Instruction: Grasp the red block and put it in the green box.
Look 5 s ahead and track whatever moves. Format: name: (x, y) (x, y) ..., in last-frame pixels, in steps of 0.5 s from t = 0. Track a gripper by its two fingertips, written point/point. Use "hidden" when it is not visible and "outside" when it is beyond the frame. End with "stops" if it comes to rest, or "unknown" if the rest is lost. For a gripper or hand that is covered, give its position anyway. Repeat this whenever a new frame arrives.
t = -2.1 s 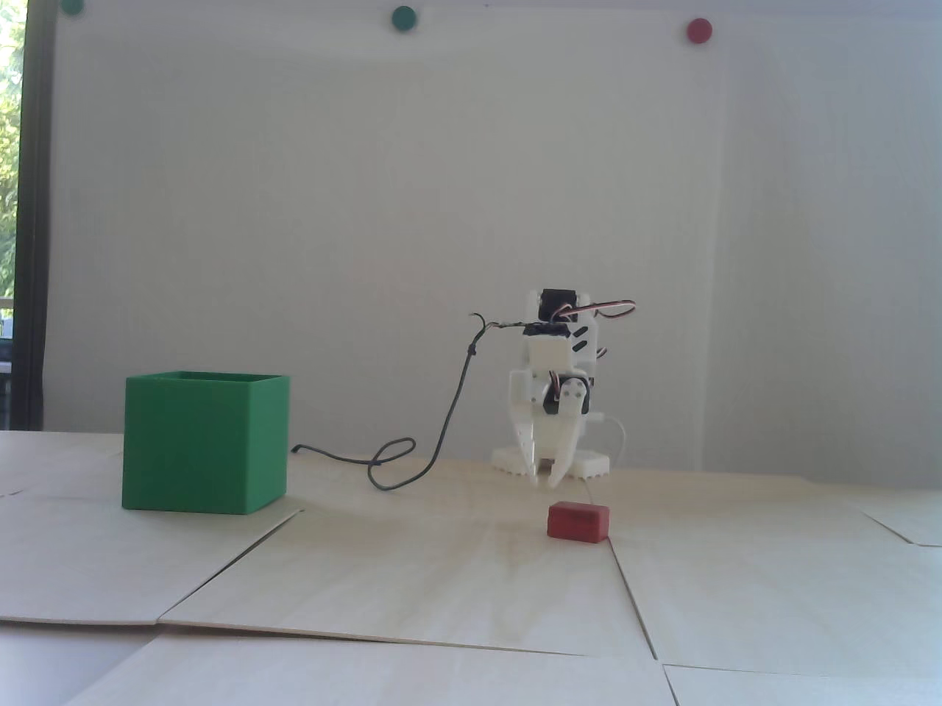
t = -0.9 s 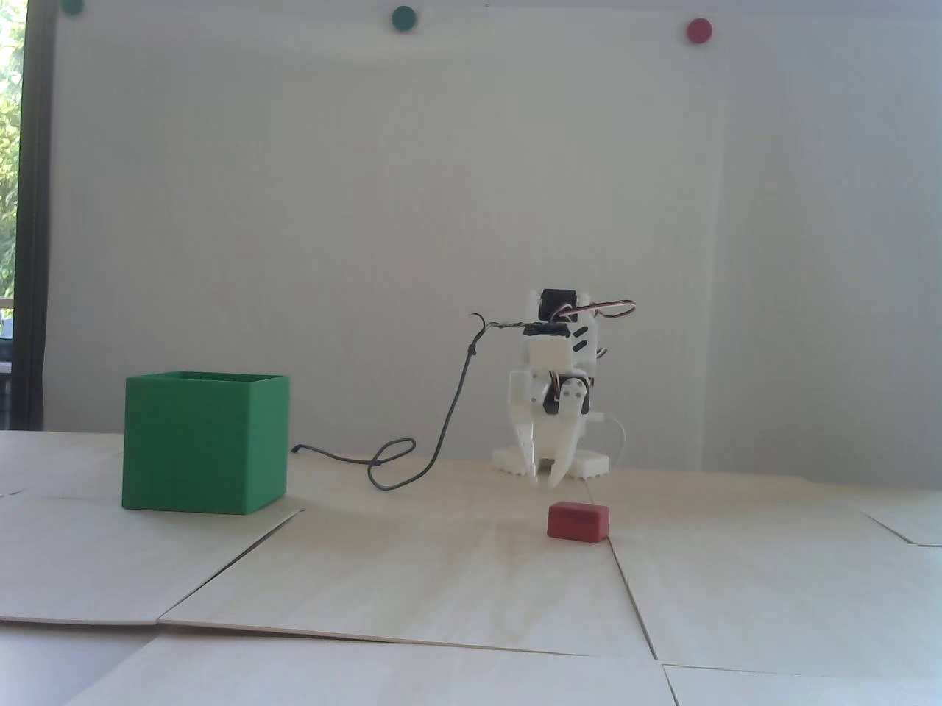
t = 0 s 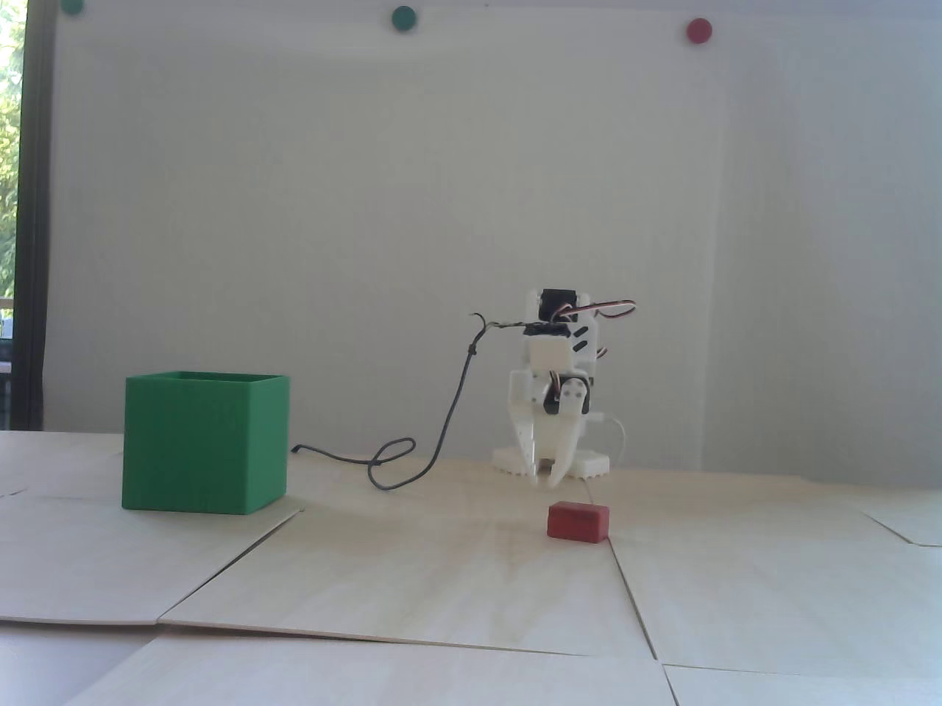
gripper: (543, 478)/(544, 478) (551, 438)/(558, 438) (578, 364)/(586, 362) (558, 441)/(565, 440) (566, 491)/(574, 491) (594, 498)/(651, 498) (580, 488)/(635, 499) (580, 497)/(638, 500) (581, 528)/(640, 531) (560, 497)/(614, 504) (538, 493)/(572, 504)

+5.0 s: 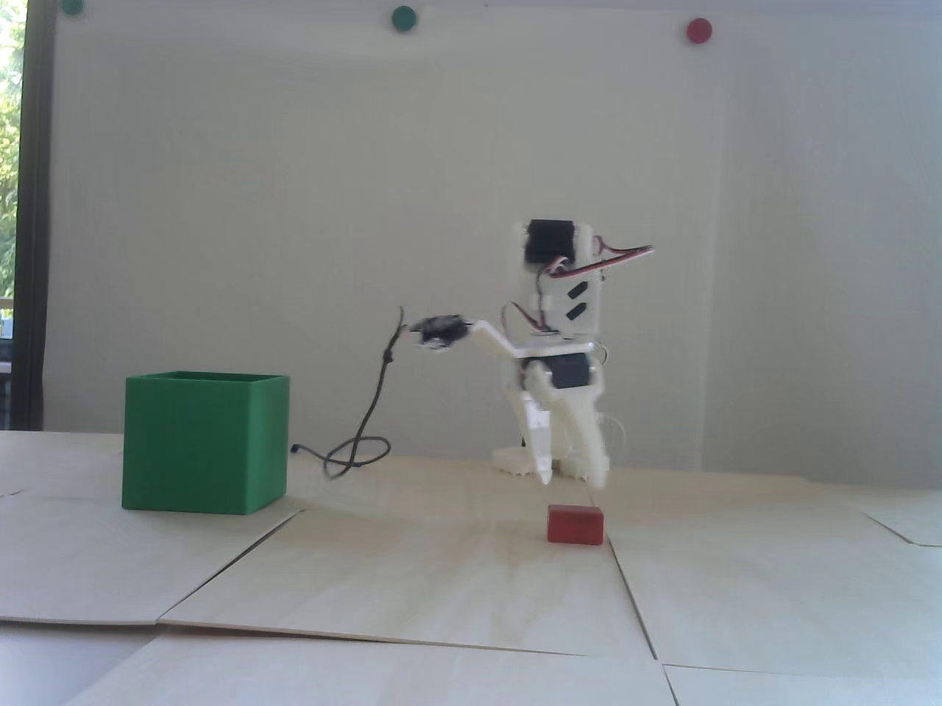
red block: (575, 525) (575, 525) (575, 525) (575, 525) (572, 526) (567, 527) (517, 454) (446, 348) (446, 365) (378, 485) (362, 485)
gripper: (538, 493)/(572, 504) (510, 535)/(531, 553) (501, 517)/(532, 523) (549, 521)/(597, 525) (569, 546)/(615, 553) (563, 543)/(574, 545) (560, 507)/(571, 508) (442, 354)/(448, 351) (476, 309)/(482, 307) (404, 213)/(404, 213) (474, 282)/(474, 282)

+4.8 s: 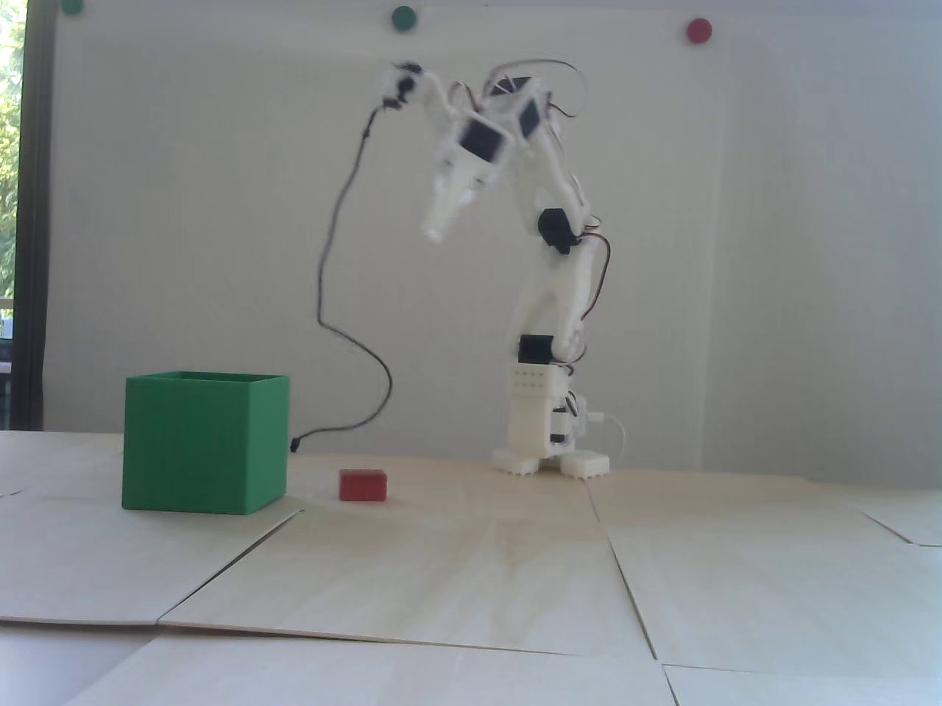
red block: (362, 485) (362, 485) (362, 485) (362, 485) (362, 485) (362, 485) (362, 485) (381, 452) (384, 322) (347, 253) (305, 240)
gripper: (424, 226)/(424, 226) (471, 359)/(471, 359) (406, 416)/(406, 416) (395, 443)/(395, 443) (374, 451)/(391, 452) (362, 463)/(381, 464) (353, 497)/(372, 499) (354, 495)/(359, 496) (364, 321)/(368, 320) (308, 241)/(310, 239) (234, 246)/(235, 244)

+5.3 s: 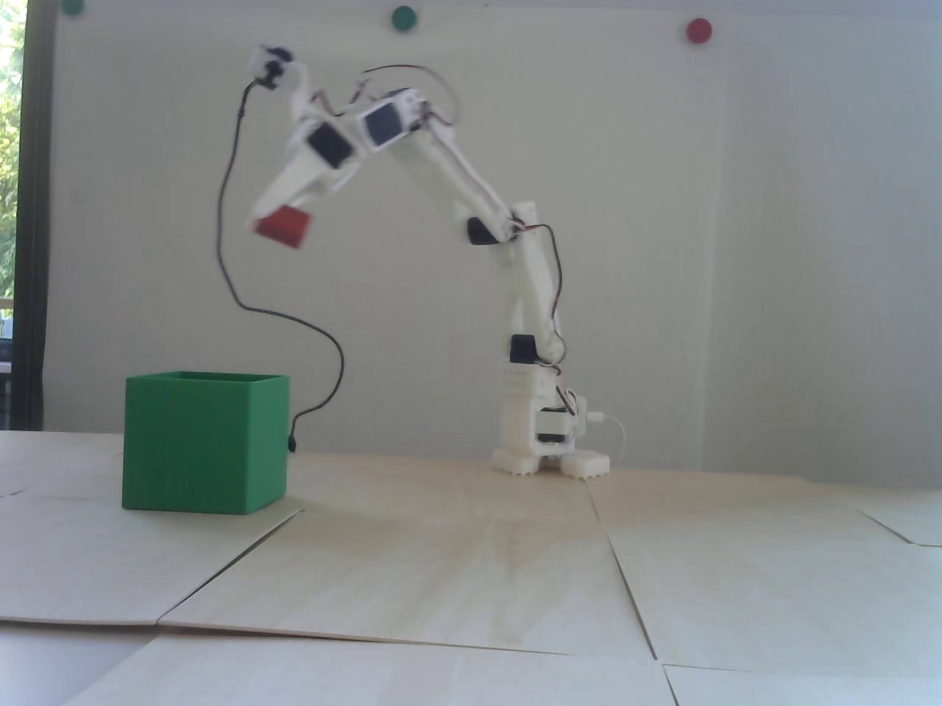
red block: (283, 225) (287, 196) (230, 239) (215, 306) hidden hidden hidden hidden hidden hidden hidden
gripper: (247, 211)/(251, 207) (249, 177)/(254, 171) (194, 172)/(199, 165) (187, 172)/(205, 147) (206, 215)/(206, 215) (340, 245)/(340, 245) (447, 264)/(447, 263) (530, 358)/(530, 358) (548, 443)/(548, 443) (544, 477)/(545, 477) (544, 477)/(545, 477)

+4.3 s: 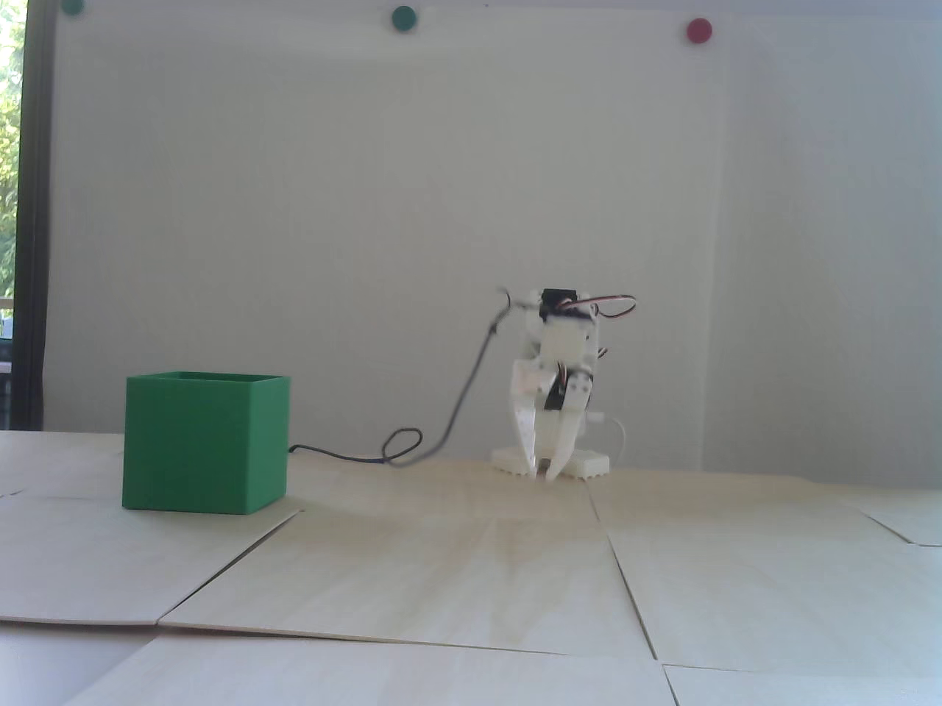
gripper: (545, 466)/(545, 466) (544, 477)/(545, 477) (544, 477)/(544, 477) (505, 473)/(505, 473) stops

